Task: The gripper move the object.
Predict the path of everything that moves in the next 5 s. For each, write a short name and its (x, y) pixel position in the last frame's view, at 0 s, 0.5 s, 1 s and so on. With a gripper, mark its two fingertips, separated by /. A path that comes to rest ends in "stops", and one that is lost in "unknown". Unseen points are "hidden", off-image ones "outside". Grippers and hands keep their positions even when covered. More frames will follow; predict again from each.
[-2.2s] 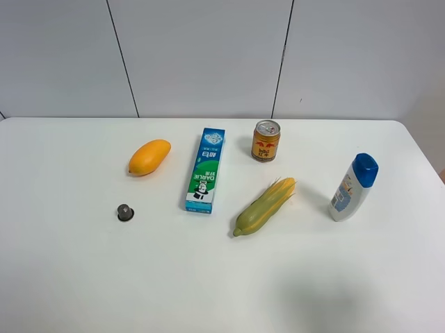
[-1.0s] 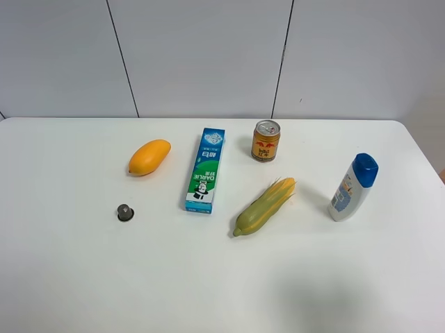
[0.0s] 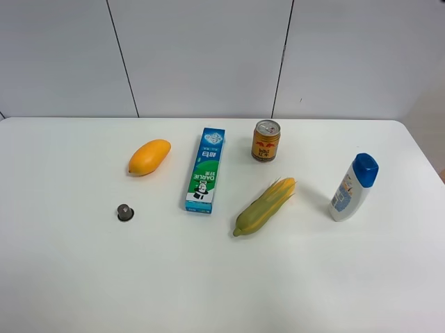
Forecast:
gold Red Bull can: (266, 141) (266, 141) (266, 141) (266, 141) (266, 141) (265, 141) (265, 141) (265, 141) (264, 141) (263, 143) (267, 129)
black robot gripper: outside (342, 68)/(395, 64) (280, 114)/(320, 103) (272, 118)/(311, 107) (263, 126)/(299, 114) (255, 133)/(290, 121) (248, 141)/(284, 129) (243, 146)/(279, 135) (243, 148)/(277, 137) (246, 150)/(275, 139) (252, 134)/(279, 123)

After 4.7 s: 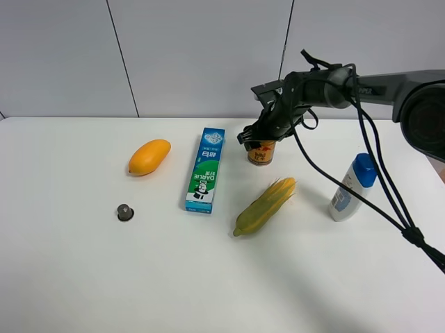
gold Red Bull can: (262, 144) (264, 125) (228, 137) (169, 165) (148, 201) (150, 209) (151, 214) (152, 218) (153, 220) stops
black robot gripper: (248, 150)/(273, 139) (248, 129)/(276, 119) (211, 144)/(240, 132) (152, 177)/(180, 160) (130, 218)/(160, 197) (132, 230)/(162, 206) (134, 237)/(164, 211) (135, 244)/(165, 215) (135, 248)/(168, 217) (134, 249)/(169, 217) (133, 245)/(170, 213)

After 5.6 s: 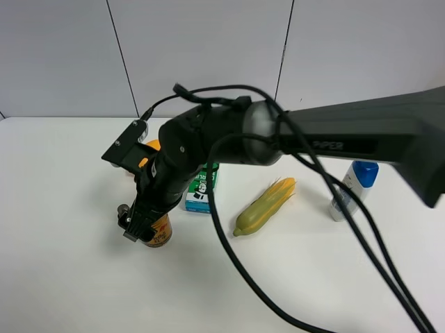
black robot gripper: (131, 240)/(170, 209) (172, 184)/(202, 168) (269, 115)/(302, 104) (361, 104)/(413, 87) (403, 101)/(444, 88) (432, 93)/(444, 82) outside outside outside outside outside

